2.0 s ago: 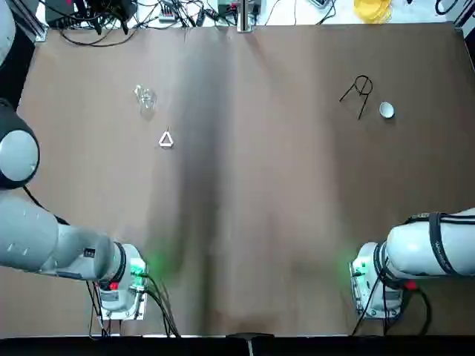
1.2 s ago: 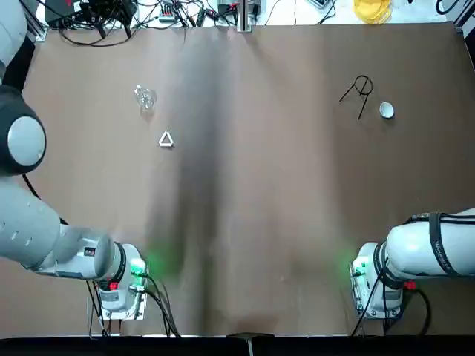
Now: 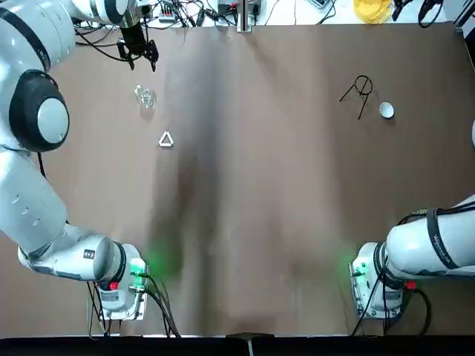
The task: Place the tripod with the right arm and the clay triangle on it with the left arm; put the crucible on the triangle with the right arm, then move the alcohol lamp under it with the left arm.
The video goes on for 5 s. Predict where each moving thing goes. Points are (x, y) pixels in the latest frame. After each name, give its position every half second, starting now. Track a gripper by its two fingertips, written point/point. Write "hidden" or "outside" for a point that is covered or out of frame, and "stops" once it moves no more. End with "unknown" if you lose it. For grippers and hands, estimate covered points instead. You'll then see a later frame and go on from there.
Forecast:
black wire tripod: (359, 93) (359, 93) (359, 93) (359, 93) (359, 93) (359, 93) (359, 93) (359, 92) (357, 89) (349, 84) (326, 80)
left gripper: (132, 70)/(154, 71) (125, 70)/(147, 72) (120, 73)/(141, 74) (123, 76)/(143, 77) (126, 79)/(145, 81) (130, 85)/(148, 87) (132, 91)/(148, 92) (134, 93)/(147, 93) stops
right gripper: (394, 20)/(419, 21) (386, 44)/(410, 45) (376, 56)/(396, 57) (368, 67)/(385, 68) (367, 75)/(380, 76) (366, 78)/(377, 80) (365, 80)/(374, 81) (365, 81)/(372, 83) (365, 83)/(370, 84) (358, 80)/(362, 80) (335, 76)/(338, 77)

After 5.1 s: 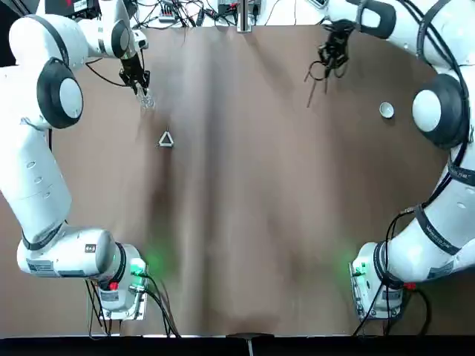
black wire tripod: (317, 79) (278, 84) (242, 94) (236, 99) (233, 103) (232, 107) stops
left gripper: (137, 94)/(145, 95) (137, 94)/(145, 95) (138, 94)/(145, 94) (138, 95)/(145, 96) (137, 97)/(145, 98) (139, 102)/(147, 103) (149, 122)/(158, 123) (155, 139)/(166, 141) (155, 139)/(163, 141) (156, 141)/(163, 144) (159, 140)/(165, 142)
right gripper: (325, 76)/(328, 76) (285, 80)/(288, 81) (248, 93)/(251, 94) (241, 98)/(244, 99) (239, 102)/(242, 103) (237, 106)/(240, 106) (235, 106)/(242, 108) (239, 93)/(253, 101) (267, 73)/(281, 81) (304, 62)/(319, 68) (331, 60)/(347, 66)

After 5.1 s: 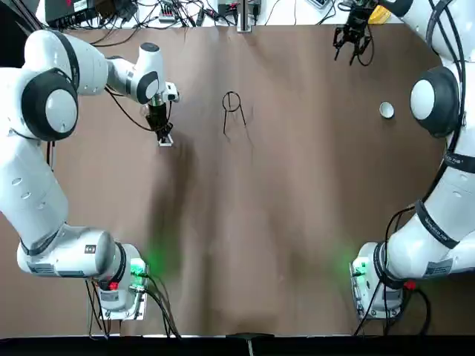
white clay triangle: (166, 140) (167, 138) (166, 121) (173, 92) (189, 80) (211, 86) (226, 89) (231, 91) (232, 96) (232, 100) (231, 101)
white ceramic crucible: (387, 111) (387, 111) (387, 111) (387, 111) (387, 111) (387, 111) (386, 111) (383, 109) (369, 96) (345, 74) (315, 71)
left gripper: (159, 140)/(165, 142) (160, 139)/(165, 140) (159, 123)/(164, 123) (167, 96)/(172, 96) (184, 86)/(188, 85) (204, 92)/(209, 91) (219, 95)/(224, 94) (224, 98)/(229, 96) (225, 102)/(229, 101) (225, 105)/(229, 104) (224, 107)/(229, 105)
right gripper: (335, 60)/(350, 65) (362, 71)/(377, 73) (387, 88)/(400, 90) (392, 103)/(401, 103) (389, 109)/(397, 110) (388, 110)/(395, 111) (388, 111)/(393, 112) (386, 108)/(390, 109) (373, 94)/(377, 96) (350, 74)/(353, 75) (320, 71)/(323, 73)

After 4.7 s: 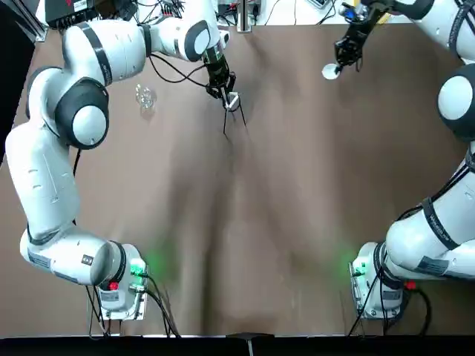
white ceramic crucible: (331, 72) (308, 71) (296, 67) (293, 65) (276, 67) (251, 74) (238, 83) (233, 90) stops
left gripper: (225, 106)/(229, 105) (224, 107)/(230, 105) (221, 106)/(233, 100) (219, 100)/(232, 94) (204, 85)/(218, 78) (166, 68)/(183, 63) (131, 67)/(151, 67) (125, 75)/(144, 77) (123, 76)/(143, 79) (120, 73)/(140, 77) (108, 69)/(124, 78)
right gripper: (335, 71)/(339, 73) (313, 71)/(316, 73) (301, 68)/(305, 70) (299, 66)/(302, 69) (282, 68)/(285, 71) (256, 76)/(258, 80) (243, 86)/(246, 89) (238, 92)/(241, 96) stops

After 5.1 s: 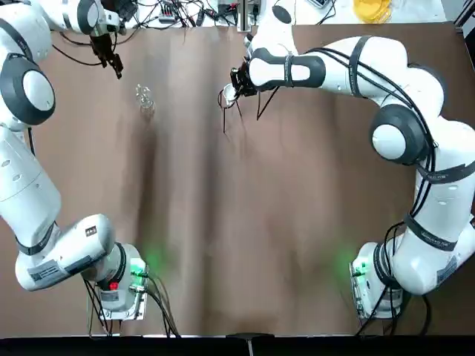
glass alcohol lamp: (145, 97) (145, 97) (145, 97) (145, 97) (145, 97) (145, 97) (145, 97) (145, 97) (145, 95) (147, 93) (158, 91)
left gripper: (105, 67)/(120, 79) (112, 66)/(121, 75) (116, 62)/(119, 71) (118, 63)/(119, 71) (121, 68)/(124, 77) (128, 69)/(132, 84) (135, 78)/(134, 98) (139, 86)/(136, 108) (144, 84)/(144, 107) (148, 85)/(149, 105) (159, 85)/(161, 103)
right gripper: (235, 94)/(238, 98) (236, 92)/(239, 97) (236, 86)/(243, 95) (253, 72)/(266, 81) (302, 46)/(319, 53) (340, 32)/(362, 34) (365, 21)/(391, 20) (380, 15)/(407, 14) (382, 14)/(410, 14) (383, 14)/(412, 16) (384, 15)/(413, 17)

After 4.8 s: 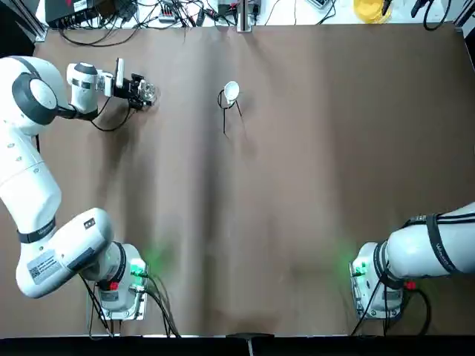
glass alcohol lamp: (148, 92) (173, 90) (195, 95) (204, 110) (209, 111) (212, 111) (213, 110) (213, 111) (214, 111) (215, 111) (220, 112)
left gripper: (149, 86)/(151, 104) (174, 83)/(176, 103) (198, 88)/(198, 108) (209, 103)/(207, 122) (213, 103)/(212, 123) (216, 104)/(216, 124) (215, 103)/(215, 123) (211, 99)/(211, 122) (206, 99)/(206, 119) (208, 102)/(208, 119) (213, 105)/(214, 120)

